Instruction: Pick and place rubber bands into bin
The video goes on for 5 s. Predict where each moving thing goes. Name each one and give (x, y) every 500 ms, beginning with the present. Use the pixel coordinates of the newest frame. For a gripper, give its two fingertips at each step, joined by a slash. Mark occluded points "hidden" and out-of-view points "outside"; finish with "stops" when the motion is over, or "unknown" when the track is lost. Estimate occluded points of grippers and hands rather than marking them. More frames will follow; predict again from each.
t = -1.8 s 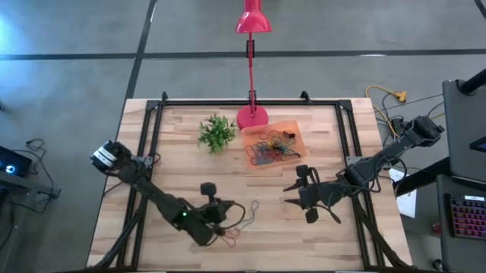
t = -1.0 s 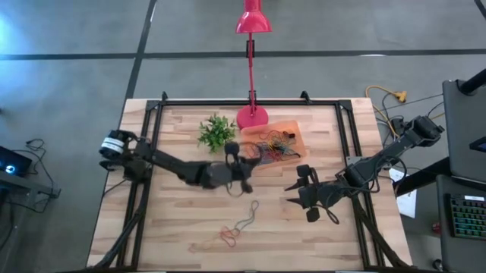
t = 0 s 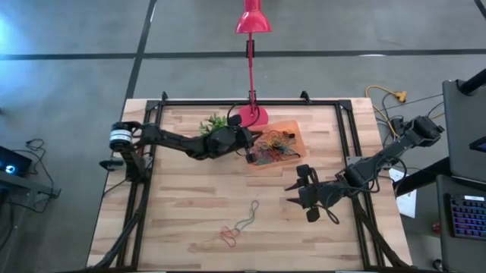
grey-green rubber band: (247, 218) (247, 218) (247, 218) (247, 218) (247, 218) (247, 218) (247, 218) (247, 218) (247, 218) (248, 218) (262, 216)
robot's left gripper: (262, 132)/(262, 132) (263, 135)/(264, 139) (257, 144)/(258, 151) (238, 183)/(237, 190) (227, 214)/(225, 222) (215, 218)/(214, 226) (212, 230)/(211, 238) (209, 234)/(207, 242) (208, 226)/(208, 234) stops
robot's right gripper: (286, 199)/(285, 191) (286, 198)/(285, 191) (284, 200)/(282, 192) (270, 211)/(268, 204) (259, 224)/(256, 217) (250, 236)/(246, 229) (257, 228)/(254, 221) (253, 225)/(251, 218) (250, 226)/(248, 220) (252, 228)/(252, 221) (272, 223)/(272, 220)

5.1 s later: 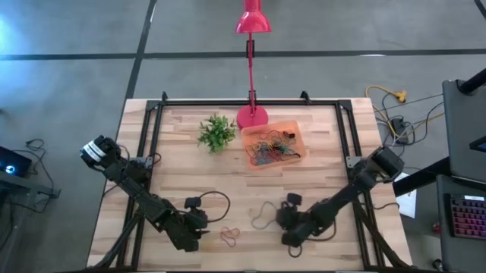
grey-green rubber band: (265, 216) (273, 215) (273, 215) (273, 215) (273, 215) (272, 215) (270, 214) (269, 212) (268, 209) (268, 202) (268, 193)
robot's left gripper: (210, 224)/(209, 231) (214, 224)/(213, 232) (216, 222)/(215, 230) (219, 218)/(218, 226) (216, 200)/(217, 208) (212, 192)/(215, 199) (212, 193)/(215, 201) stops
robot's right gripper: (277, 220)/(278, 217) (285, 218)/(286, 214) (284, 224)/(287, 213) (283, 221)/(286, 211) (281, 216)/(285, 206) (279, 216)/(283, 206) (276, 215)/(278, 208) (276, 211)/(276, 211) (273, 206)/(273, 206) (273, 199)/(273, 199) (273, 189)/(273, 189)

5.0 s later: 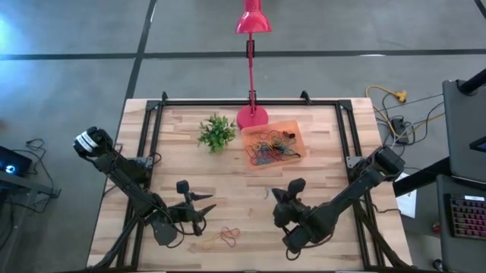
grey-green rubber band: (268, 193) (280, 163) (288, 143) (284, 139) (283, 143) stops
robot's left gripper: (213, 196)/(216, 204) (214, 197)/(216, 205) (213, 197)/(216, 205) (213, 197)/(216, 204) (213, 196)/(215, 204) (214, 197)/(216, 204) (216, 207)/(217, 215) (220, 230)/(218, 238) (224, 233)/(223, 241) (226, 234)/(225, 242) (228, 234)/(227, 242)
robot's right gripper: (273, 189)/(273, 189) (280, 161)/(280, 161) (295, 139)/(296, 139) (291, 134)/(291, 134) (286, 141)/(289, 138) (279, 154)/(284, 146) (276, 200)/(276, 189) (278, 217)/(277, 206) (276, 220)/(276, 208) (278, 223)/(277, 211) (278, 224)/(277, 212)

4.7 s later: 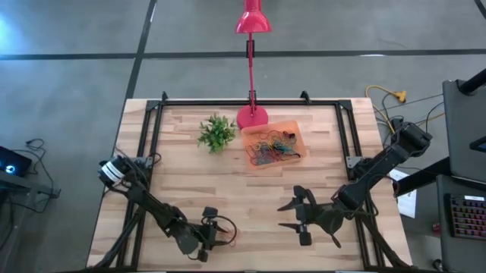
robot's left gripper: (228, 234)/(227, 242) (228, 233)/(227, 241) (228, 233)/(227, 239) (228, 236)/(228, 237) (230, 238)/(230, 238) (228, 231)/(228, 231) stops

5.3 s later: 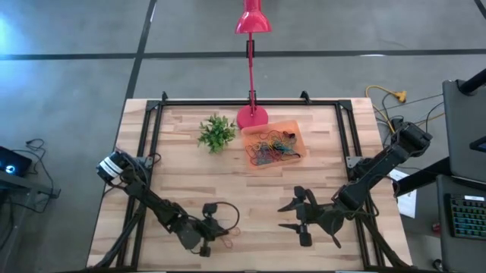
red rubber band: (229, 237) (229, 237) (241, 213) (252, 177) (260, 153) (265, 138) stops
robot's left gripper: (228, 233)/(228, 233) (234, 234)/(234, 234) (243, 210)/(243, 210) (255, 171)/(255, 171) (265, 148)/(265, 148) (269, 129)/(269, 129) (265, 123)/(265, 123) (262, 124)/(264, 129) (248, 152)/(248, 158) (232, 195)/(231, 201) (231, 226)/(229, 232)
robot's right gripper: (278, 224)/(277, 212) (278, 224)/(277, 212) (278, 224)/(277, 212) (278, 224)/(277, 212) (275, 219)/(275, 207) (275, 217)/(273, 205) (272, 208)/(271, 197) (270, 200)/(269, 189) stops

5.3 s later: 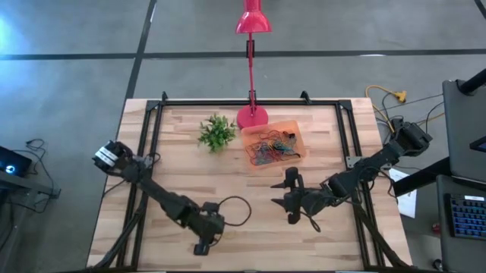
yellow rubber band: (219, 239) (219, 239) (219, 239) (219, 239) (220, 237) (222, 233) (227, 227) (235, 221) (241, 182) (251, 152) (259, 140)
robot's left gripper: (221, 234)/(219, 240) (206, 243)/(205, 250) (203, 243)/(202, 250) (210, 239)/(209, 245) (218, 230)/(218, 236) (222, 227)/(222, 229) (228, 227)/(228, 227) (236, 216)/(236, 216) (243, 178)/(243, 178) (250, 146)/(250, 146) (259, 133)/(259, 133)

